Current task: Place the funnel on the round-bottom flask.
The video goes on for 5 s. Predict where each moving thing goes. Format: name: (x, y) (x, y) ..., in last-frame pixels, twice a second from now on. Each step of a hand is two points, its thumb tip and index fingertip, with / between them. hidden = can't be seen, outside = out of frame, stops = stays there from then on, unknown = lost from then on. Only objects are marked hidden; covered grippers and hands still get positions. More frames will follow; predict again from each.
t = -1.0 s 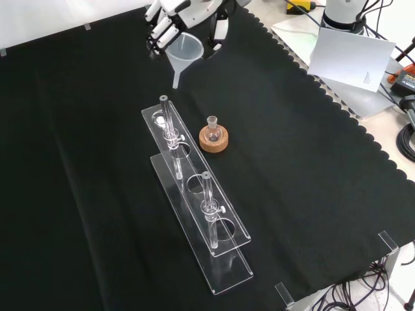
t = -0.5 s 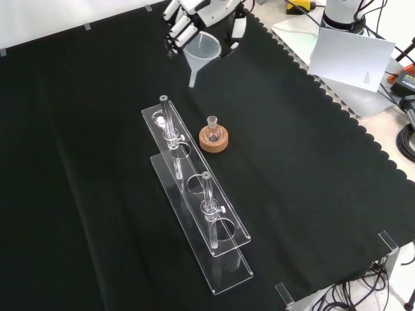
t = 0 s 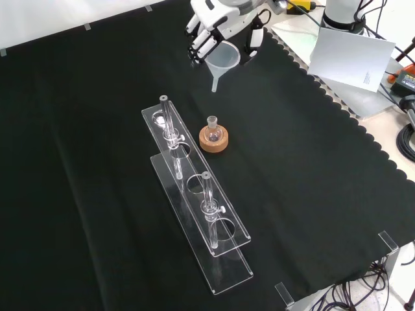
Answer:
translucent plastic funnel: (221, 61) (221, 71) (220, 82) (216, 90) (214, 94) (214, 97) (213, 102) stops
white five-fingered robot hand: (243, 62)/(196, 64) (242, 71)/(197, 75) (239, 83)/(196, 88) (235, 90)/(194, 96) (233, 94)/(191, 99) (232, 97)/(191, 102) (231, 102)/(190, 108) (230, 105)/(189, 111) stops

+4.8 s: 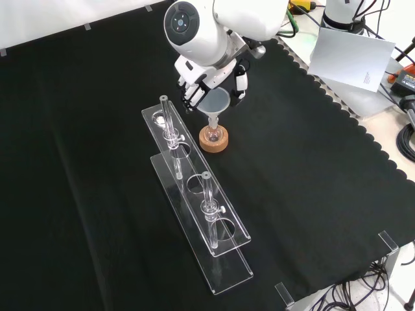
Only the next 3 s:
white five-fingered robot hand: (231, 105)/(189, 111) (231, 105)/(188, 111) (235, 104)/(189, 112) (237, 104)/(186, 112) (240, 98)/(185, 104) (237, 85)/(181, 88) (230, 68)/(174, 67)

